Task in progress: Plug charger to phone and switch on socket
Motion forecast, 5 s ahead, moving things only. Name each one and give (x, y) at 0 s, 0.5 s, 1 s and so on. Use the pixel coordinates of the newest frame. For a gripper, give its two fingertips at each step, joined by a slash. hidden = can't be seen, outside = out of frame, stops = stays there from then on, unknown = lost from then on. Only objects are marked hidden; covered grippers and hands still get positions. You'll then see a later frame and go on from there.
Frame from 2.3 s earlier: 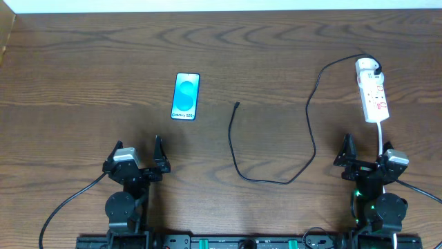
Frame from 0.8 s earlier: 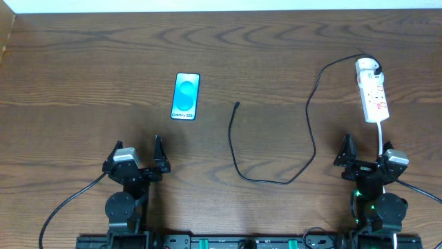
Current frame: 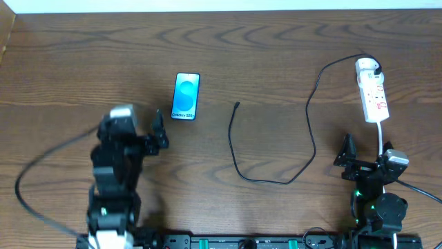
blue-screen smartphone: (185, 96) (185, 96) (185, 96) (186, 98) (186, 100) (186, 102) (196, 97) (207, 90) (220, 78) (220, 74) (220, 69)
left gripper: (120, 112)/(159, 109) (144, 64)/(180, 62) (171, 82)/(204, 83) (172, 85)/(203, 86) (173, 88)/(202, 89) (174, 91)/(200, 91) (183, 95)/(207, 84) (196, 97)/(215, 76) (217, 93)/(224, 62) (218, 89)/(224, 57) (219, 84)/(223, 53)
right gripper: (348, 133)/(388, 142) (348, 133)/(388, 142) (348, 133)/(388, 142) (348, 133)/(388, 142) (348, 133)/(388, 142) (348, 133)/(388, 142) (346, 133)/(385, 141) (342, 134)/(380, 142) (327, 134)/(361, 141) (315, 114)/(334, 116) (302, 95)/(308, 91)

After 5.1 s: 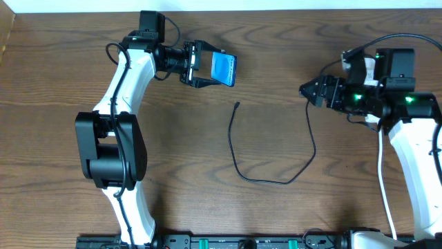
blue-screen smartphone: (220, 68) (222, 70) (223, 72) (231, 75) (233, 79) (244, 50) (245, 36) (227, 34) (203, 31) (189, 31) (188, 33)
left gripper: (219, 84)/(223, 52) (220, 85)/(225, 54) (220, 87)/(226, 56) (227, 90)/(234, 59) (231, 87)/(237, 61) (234, 68)/(241, 43) (233, 49)/(241, 28) (217, 40)/(225, 24) (192, 36)/(201, 22) (182, 31)/(189, 22) (181, 29)/(187, 24)
right gripper: (300, 91)/(303, 86) (278, 86)/(281, 82) (256, 82)/(259, 78) (238, 80)/(242, 75) (236, 78)/(241, 79) (250, 51)/(256, 60) (252, 37)/(259, 52) (254, 41)/(263, 58) (264, 48)/(275, 64) (247, 80)/(257, 89) (228, 104)/(237, 109)

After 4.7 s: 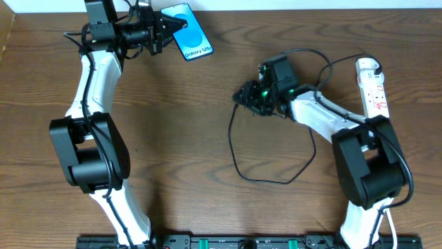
blue-screen smartphone: (187, 32) (188, 33) (188, 35) (189, 34) (211, 24) (217, 17) (218, 17) (221, 19) (223, 19) (225, 21) (198, 36)
black charger cable: (308, 123) (308, 123) (308, 122) (307, 115) (300, 109) (299, 107) (298, 105) (298, 106) (298, 105) (298, 106) (293, 111)
left gripper: (181, 29)/(187, 23) (182, 30)/(187, 24) (182, 30)/(188, 25) (185, 28)/(190, 24) (207, 15)/(211, 11) (211, 6)/(215, 2) (212, 6)/(216, 2) (215, 7)/(219, 3) (217, 8)/(221, 3) (220, 9)/(224, 5) (195, 30)/(200, 26)
right gripper: (233, 99)/(242, 104) (225, 108)/(233, 112) (227, 104)/(231, 108) (229, 86)/(229, 89) (222, 74)/(222, 77) (223, 69)/(223, 72) (227, 65)/(227, 68) (227, 68)/(227, 71) (228, 66)/(228, 68) (230, 66)/(230, 68) (264, 64)/(265, 67)

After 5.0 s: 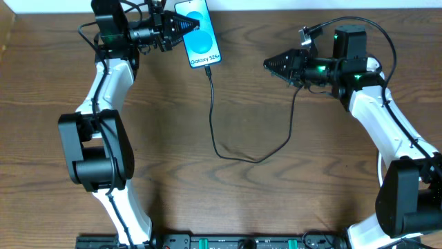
blue-screen smartphone: (198, 33) (203, 75) (207, 111) stops
black charger cable: (293, 110) (299, 120) (305, 129) stops
left gripper: (195, 27)/(200, 23) (203, 68)/(207, 65) (203, 100)/(209, 97) (159, 68)/(167, 66) stops
right gripper: (264, 63)/(265, 66) (264, 79)/(265, 82) (274, 93)/(275, 96) (347, 89)/(349, 92) (384, 84)/(385, 87) (381, 86)/(382, 88) (379, 86)/(381, 89) (376, 84)/(378, 87) (374, 82)/(376, 84) (407, 89)/(410, 92) (364, 111)/(384, 114)

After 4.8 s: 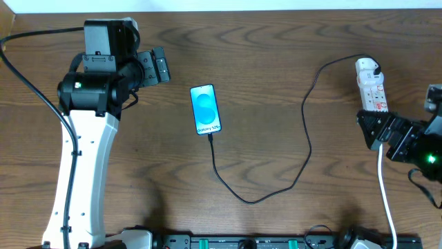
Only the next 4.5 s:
left gripper: (157, 68)/(166, 66) (157, 68)/(166, 66) (157, 68)/(166, 66) (157, 68)/(166, 66) (145, 76)/(161, 73) (126, 112)/(162, 109) (128, 136)/(166, 134) stops
right gripper: (358, 113)/(362, 117) (374, 107)/(428, 108) (345, 130)/(390, 130) (339, 136)/(381, 136) stops

